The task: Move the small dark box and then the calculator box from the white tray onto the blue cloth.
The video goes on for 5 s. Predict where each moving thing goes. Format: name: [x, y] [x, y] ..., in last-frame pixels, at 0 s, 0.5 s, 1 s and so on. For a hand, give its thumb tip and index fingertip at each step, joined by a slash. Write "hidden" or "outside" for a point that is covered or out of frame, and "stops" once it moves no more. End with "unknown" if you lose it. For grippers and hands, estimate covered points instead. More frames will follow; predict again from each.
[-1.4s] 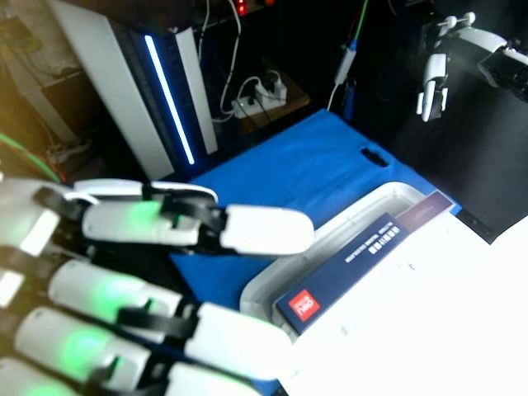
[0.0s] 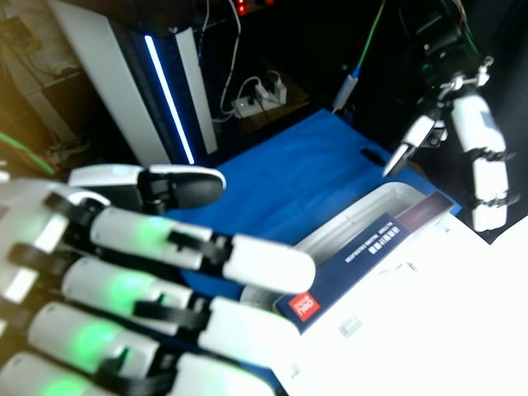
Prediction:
small dark maroon box: [427, 221] [423, 217] [419, 212] [419, 200] [388, 144] [355, 155] [346, 161] [346, 168] [346, 169] [344, 161] [350, 164]
navy and white calculator box: [346, 282] [346, 282] [346, 282] [346, 282] [346, 282] [346, 282] [346, 282] [350, 286] [354, 289] stops
left robot hand: [223, 185]/[312, 273] [225, 176]/[318, 246] [228, 168]/[324, 218] [229, 163]/[323, 209] [229, 161]/[326, 199] [236, 163]/[338, 193] [237, 165]/[339, 195] [240, 163]/[345, 190] [243, 161]/[352, 184] [257, 171]/[376, 211] [270, 189]/[398, 261]
right robot hand: [385, 175]/[481, 229] [391, 179]/[463, 225] [398, 183]/[445, 221] [403, 181]/[431, 207] [390, 120]/[401, 157] [357, 134]/[363, 167] [349, 142]/[355, 174] [344, 150]/[357, 184] [341, 151]/[369, 192] [335, 144]/[368, 170] [337, 141]/[374, 166]

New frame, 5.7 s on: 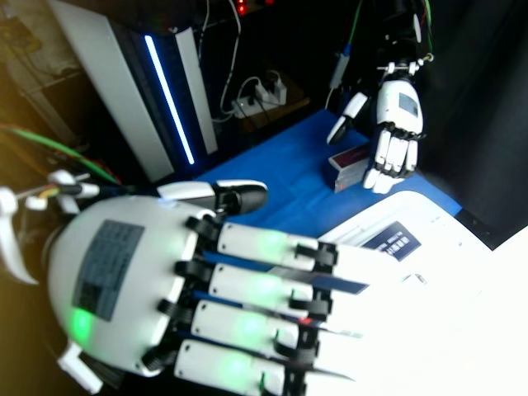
navy and white calculator box: [355, 290] [355, 290] [355, 290] [354, 288] [347, 281] [339, 236] [331, 190] [320, 169] [303, 184] [286, 199] [280, 211]
left robot hand: [266, 195]/[402, 269] [269, 202]/[414, 276] [299, 235]/[427, 325] [302, 260]/[394, 344] [288, 282]/[343, 312] [291, 228]/[345, 256] [295, 174]/[346, 201] [289, 151]/[338, 177] [269, 175]/[316, 200] [249, 198]/[294, 224] [245, 193]/[304, 228]
right robot hand: [329, 143]/[366, 186] [329, 129]/[394, 177] [327, 122]/[398, 168] [325, 119]/[397, 169] [323, 117]/[394, 167] [348, 115]/[419, 165] [372, 113]/[444, 163] [385, 112]/[460, 160] [382, 115]/[462, 156] [380, 118]/[464, 151] [376, 119]/[462, 150]

